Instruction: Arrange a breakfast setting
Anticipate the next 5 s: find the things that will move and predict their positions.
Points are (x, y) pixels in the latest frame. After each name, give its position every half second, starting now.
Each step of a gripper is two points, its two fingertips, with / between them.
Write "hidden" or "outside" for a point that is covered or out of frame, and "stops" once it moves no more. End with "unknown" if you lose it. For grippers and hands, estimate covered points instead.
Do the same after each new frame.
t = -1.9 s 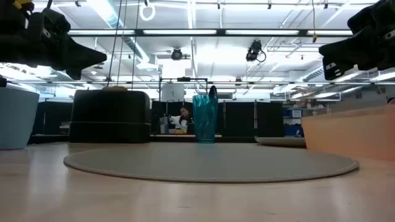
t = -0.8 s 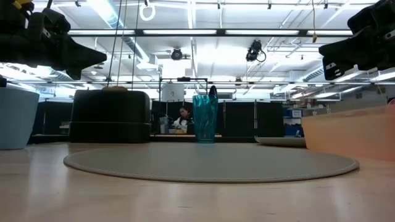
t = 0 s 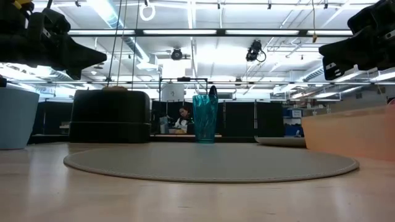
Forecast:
light blue cup: (7, 118) (7, 118) (7, 118) (7, 118) (7, 118) (7, 118) (7, 118) (7, 118) (7, 118) (67, 114) (143, 108)
robot's left gripper: (107, 59)/(107, 58) (107, 59)/(107, 58) (108, 55)/(108, 54) (108, 44)/(107, 42) (132, 14)/(132, 13) (111, 16)/(111, 16) (49, 59)/(58, 58) (26, 93)/(41, 93) (25, 106)/(36, 107) (49, 91)/(50, 91) (161, 64)/(161, 63)
robot's right gripper: (318, 52)/(318, 53) (318, 52)/(318, 53) (318, 52)/(318, 53) (318, 52)/(318, 52) (307, 40)/(307, 40) (292, 19)/(292, 20) (263, 27)/(263, 32) (259, 32)/(258, 46) (260, 25)/(259, 39) (280, 29)/(280, 41) (291, 60)/(290, 67)

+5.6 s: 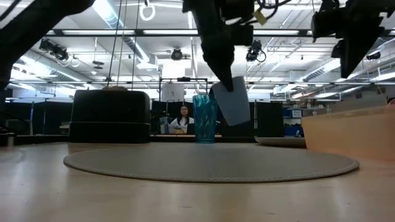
light blue cup: (233, 101) (233, 111) (234, 120) (234, 121) (237, 121) (236, 121) (230, 124) (233, 122) (236, 121) (239, 123) (238, 123)
robot's left gripper: (232, 91)/(232, 90) (233, 107)/(232, 108) (228, 110)/(228, 110) (231, 109)/(230, 109) (235, 108)/(234, 108) (234, 107)/(233, 108) (227, 112)/(227, 112) (228, 108)/(228, 109) (235, 107)/(234, 107) stops
robot's right gripper: (350, 71)/(346, 78) (345, 51)/(342, 59) (327, 50)/(327, 58) (308, 40)/(307, 51) (305, 38)/(304, 49) (303, 39)/(302, 49) (300, 36)/(299, 47) stops

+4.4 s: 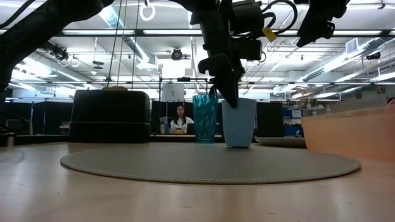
light blue cup: (239, 123) (238, 123) (237, 123) (235, 123) (232, 123) (231, 123) (231, 123) (222, 123) (200, 122) stops
round gray placemat: (210, 163) (210, 163) (210, 163) (210, 163) (210, 163) (210, 163) (210, 163) (201, 165) (176, 169) stops
robot's left gripper: (236, 106)/(235, 107) (237, 106)/(235, 106) (233, 107)/(233, 107) (234, 107)/(234, 107) (235, 106)/(233, 107) (216, 72)/(214, 70) (189, 26)/(189, 21) (179, 5)/outside (176, 2)/outside (177, 2)/outside (174, 27)/(173, 20)
robot's right gripper: (299, 37)/(299, 47) (299, 37)/(299, 47) (299, 37)/(299, 47) (299, 37)/(299, 47) (297, 38)/(298, 48) (288, 67)/(291, 72) (278, 114)/(288, 115) (258, 131)/(269, 132) (257, 141)/(266, 141) (253, 131)/(262, 132) (251, 101)/(256, 103)

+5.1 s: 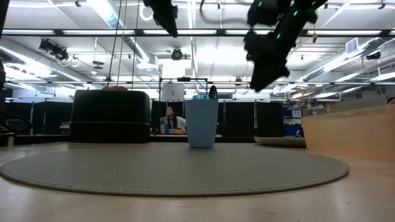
light blue cup: (202, 123) (202, 123) (203, 123) (206, 120) (219, 109) (227, 120) (225, 123) stops
round gray placemat: (175, 170) (175, 169) (176, 169) (177, 169) (177, 168) (189, 166) (196, 162) stops
robot's left gripper: (178, 38)/(177, 31) (206, 86)/(207, 84) (209, 108)/(209, 107) (209, 110)/(209, 110) (230, 84)/(230, 84) (235, 109)/(236, 108) (233, 112)/(233, 111) (234, 106)/(237, 105) (220, 94)/(223, 92) (210, 65)/(212, 61) (202, 47)/(202, 41)
robot's right gripper: (252, 89)/(256, 92) (260, 44)/(262, 50) (262, 46)/(264, 53) (268, 45)/(269, 51) (279, 50)/(280, 56) (289, 47)/(289, 54) (291, 45)/(291, 53) (293, 62)/(295, 66) (308, 90)/(317, 92) (347, 128)/(361, 127) (354, 145)/(371, 145)

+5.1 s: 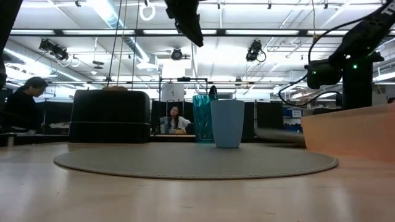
gray plate: (300, 138) (293, 142) (293, 139) (304, 104) (289, 48) (268, 13) (226, 1) (161, 17) (139, 71) (117, 125) (99, 168)
robot's left gripper: (201, 45)/(201, 40) (202, 44)/(202, 38) (210, 39)/(212, 33) (218, 30)/(220, 21) outside outside outside outside outside outside outside
robot's right gripper: (349, 147)/(365, 149) (343, 145)/(352, 147) (350, 139)/(351, 140) (350, 87)/(351, 87) (331, 34)/(332, 35) (308, 23)/(309, 24) (263, 8)/(263, 8) (243, 63)/(244, 64) (232, 119)/(233, 120) (219, 122)/(223, 125) (215, 124)/(230, 132)

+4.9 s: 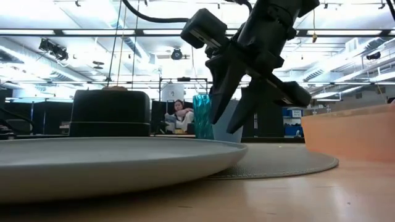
pink bowl: hidden hidden hidden hidden hidden hidden hidden hidden (238, 7) (209, 32) (209, 67)
robot's right gripper: (214, 122)/(230, 131) (215, 133)/(225, 135) (211, 137)/(217, 138) (260, 56)/(267, 66) outside outside outside outside outside (247, 2)/(246, 3) (263, 71)/(262, 71)

